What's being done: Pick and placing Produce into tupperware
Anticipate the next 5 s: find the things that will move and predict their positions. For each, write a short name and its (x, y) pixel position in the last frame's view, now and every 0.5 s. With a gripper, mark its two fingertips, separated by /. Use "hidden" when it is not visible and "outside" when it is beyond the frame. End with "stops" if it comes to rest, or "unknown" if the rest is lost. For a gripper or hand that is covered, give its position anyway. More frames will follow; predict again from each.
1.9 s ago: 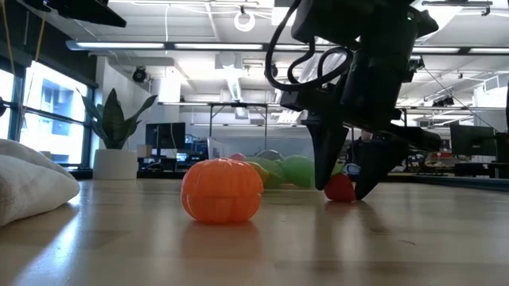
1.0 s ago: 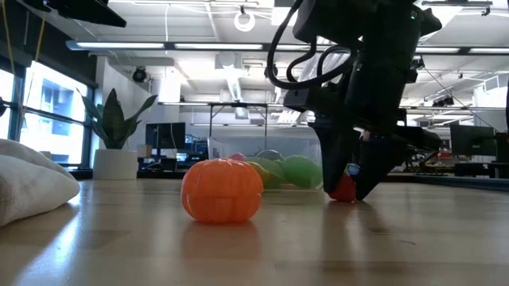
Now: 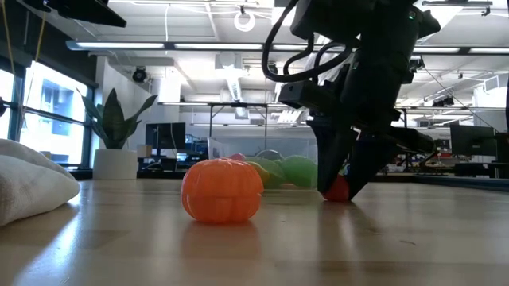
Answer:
red toy strawberry: (336, 188) (328, 181) (318, 163) (299, 98) (292, 92) (288, 141) (292, 150) hidden hidden hidden hidden
robot's right gripper: (325, 194)/(344, 199) (319, 192)/(337, 197) (308, 169)/(326, 177) (289, 101)/(304, 111) (283, 93)/(295, 99) (280, 146)/(293, 149) (287, 158)/(300, 160) (286, 159)/(304, 161) (276, 144)/(296, 148) (257, 55)/(277, 68) (288, 24)/(313, 50)

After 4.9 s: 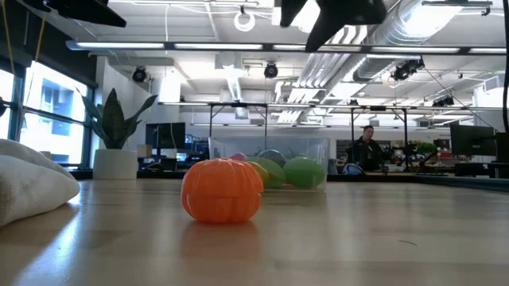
orange toy pumpkin: (222, 191) (222, 191) (222, 191) (222, 191) (222, 191) (222, 191) (222, 191) (223, 191) (224, 191) (217, 137) (232, 54)
robot's right gripper: (285, 32)/(307, 54) (233, 39)/(270, 78) (204, 101)/(249, 131) (216, 147)/(265, 168) (187, 135)/(263, 170) (175, 180)/(256, 206) (174, 197)/(255, 218) (186, 203)/(255, 217) (197, 206)/(248, 216) (195, 203)/(246, 214) (212, 21)/(246, 54)

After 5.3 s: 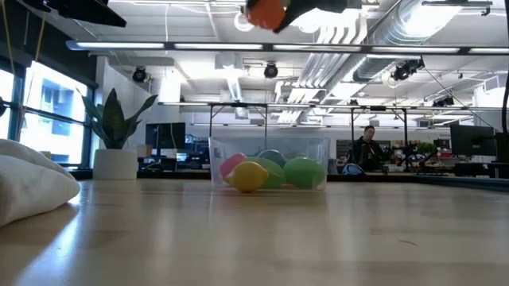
orange toy pumpkin: (265, 11) (258, 75) (250, 138) (249, 150) (250, 151) (249, 154) (246, 157) (236, 164) (231, 169) stops
robot's right gripper: (250, 10)/(273, 31) (249, 103)/(270, 111) (237, 143)/(259, 149) (233, 154)/(256, 159) (234, 154)/(257, 159) (236, 155)/(263, 160) (233, 154)/(260, 160) (236, 120)/(261, 129) (240, 76)/(262, 93) (260, 111)/(275, 120) (249, 134)/(264, 137)

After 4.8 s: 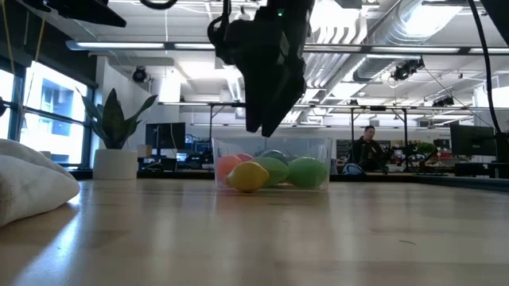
orange toy pumpkin: (231, 169) (231, 170) (232, 170) (232, 170) (232, 170) (232, 170) (235, 168) (241, 166) (243, 166) stops
clear plastic container: (272, 164) (272, 164) (272, 164) (272, 164) (272, 164) (272, 164) (275, 162) (280, 160) (283, 161) stops
robot's right gripper: (253, 131)/(266, 136) (251, 137)/(267, 140) (252, 152)/(267, 154) (245, 150)/(260, 154) (240, 161)/(255, 164) (238, 170)/(254, 173) (235, 175)/(252, 178) (237, 178)/(257, 180) (238, 177)/(258, 180) (242, 169)/(261, 171) (243, 155)/(263, 158)

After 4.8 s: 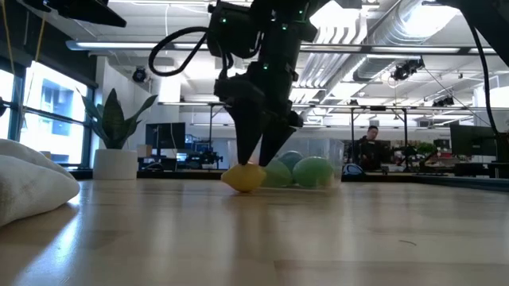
clear plastic container: (285, 164) (285, 164) (285, 164) (280, 164) (275, 164) (271, 164) stops
robot's right gripper: (243, 164)/(262, 167) (251, 145)/(273, 150) (292, 145)/(317, 140) (304, 173)/(332, 169) (297, 173)/(322, 170) (294, 174)/(317, 171) (270, 148)/(294, 152) (276, 125)/(268, 131) (259, 147)/(250, 147) (249, 165)/(242, 163) (249, 176)/(242, 174)

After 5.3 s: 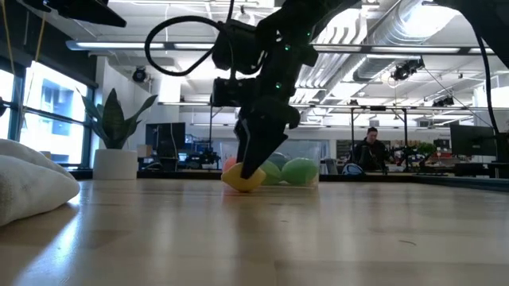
yellow toy lemon: (243, 177) (243, 177) (243, 177) (242, 177) (242, 176) (239, 163) (231, 114) (240, 103) (263, 136) (261, 147) (259, 148)
robot's right gripper: (244, 178)/(238, 176) (246, 185)/(240, 182) (249, 186)/(243, 183) (248, 186)/(244, 184) (247, 186)/(244, 184) (244, 171)/(242, 171) (230, 120)/(228, 124) (247, 87)/(252, 91) (259, 136)/(266, 141) (257, 150)/(265, 154) (255, 150)/(262, 153)

